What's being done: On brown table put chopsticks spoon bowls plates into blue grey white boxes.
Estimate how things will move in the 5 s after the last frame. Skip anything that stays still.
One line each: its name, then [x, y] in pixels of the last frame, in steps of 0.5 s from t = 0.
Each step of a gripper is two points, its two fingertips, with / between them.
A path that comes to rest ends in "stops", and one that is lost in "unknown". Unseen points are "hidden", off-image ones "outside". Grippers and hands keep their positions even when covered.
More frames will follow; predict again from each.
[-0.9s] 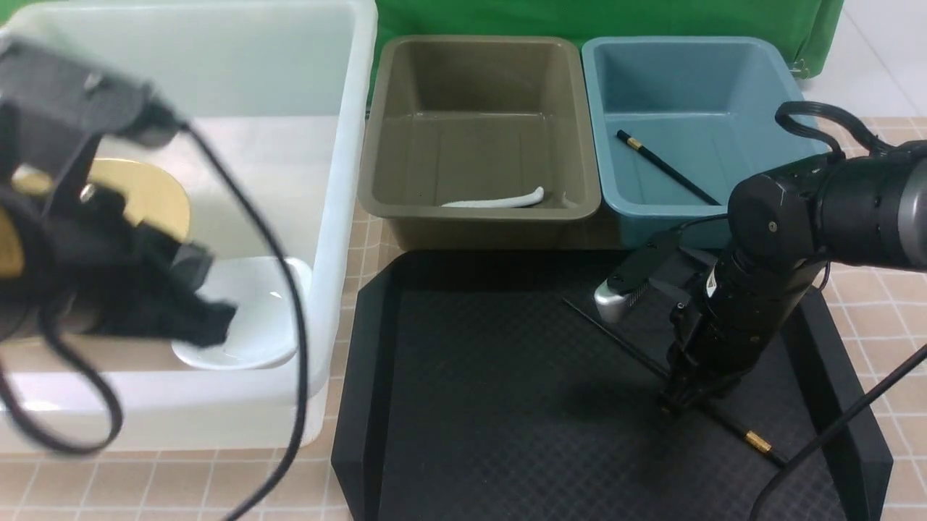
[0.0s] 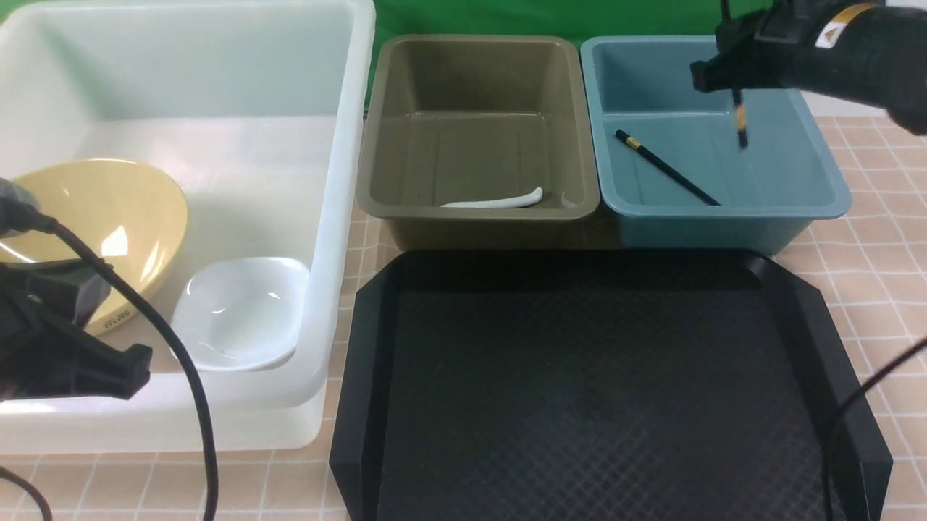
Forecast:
black chopstick with gold band: [733, 67] [698, 122] [669, 166] stops
robot's left gripper: [89, 273]/[89, 273] [91, 290]/[92, 290] [91, 290]/[92, 290] [91, 290]/[92, 290] [89, 292]/[90, 292] [90, 292]/[90, 292] [92, 293]/[93, 293] [93, 293]/[93, 293] [97, 302]/[98, 302] [44, 418]/[44, 418] [37, 434]/[37, 434]
robot's right gripper: [715, 41]/[732, 35] outside outside outside outside outside outside stops

